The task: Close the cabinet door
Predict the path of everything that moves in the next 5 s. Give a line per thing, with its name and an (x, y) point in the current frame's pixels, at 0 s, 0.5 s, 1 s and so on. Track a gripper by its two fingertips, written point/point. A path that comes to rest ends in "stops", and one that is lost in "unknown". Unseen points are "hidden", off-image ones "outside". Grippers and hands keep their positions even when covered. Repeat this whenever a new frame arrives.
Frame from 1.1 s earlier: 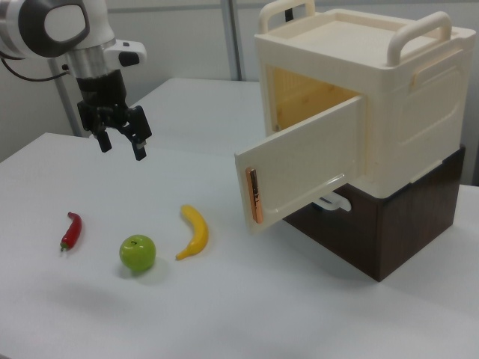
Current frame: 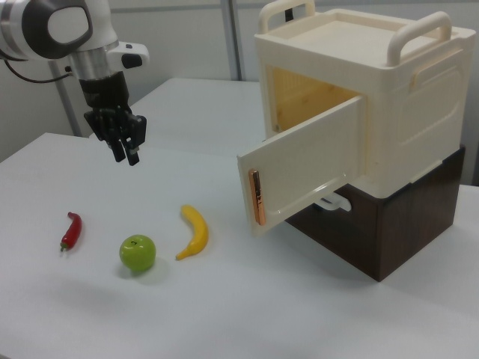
cream cabinet door with copper handle: (304, 164) (304, 164) (304, 165) (305, 166) (303, 163) (297, 157) (294, 149) (301, 136) (308, 123) (313, 119) (317, 117)
gripper: (145, 162)/(133, 160) (149, 154)/(149, 154) (183, 118)/(182, 118) (238, 99)/(238, 99) (290, 116)/(290, 116) (305, 151)/(305, 151) (289, 144)/(288, 143) (268, 129)/(268, 128) (275, 111)/(275, 111) (301, 94)/(301, 94) (303, 92)/(303, 92)

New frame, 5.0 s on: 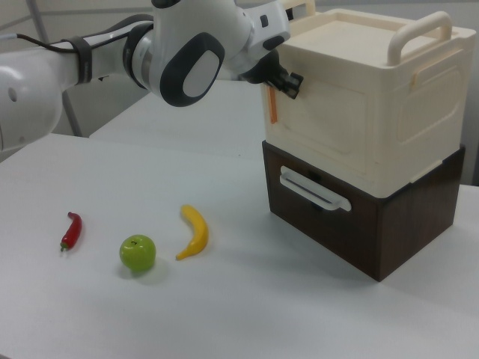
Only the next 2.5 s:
gripper: (303, 92)/(303, 92) (267, 117)/(267, 116) (191, 142)/(190, 141) (141, 153)/(140, 153) (150, 156)/(125, 154) (153, 152)/(120, 148)

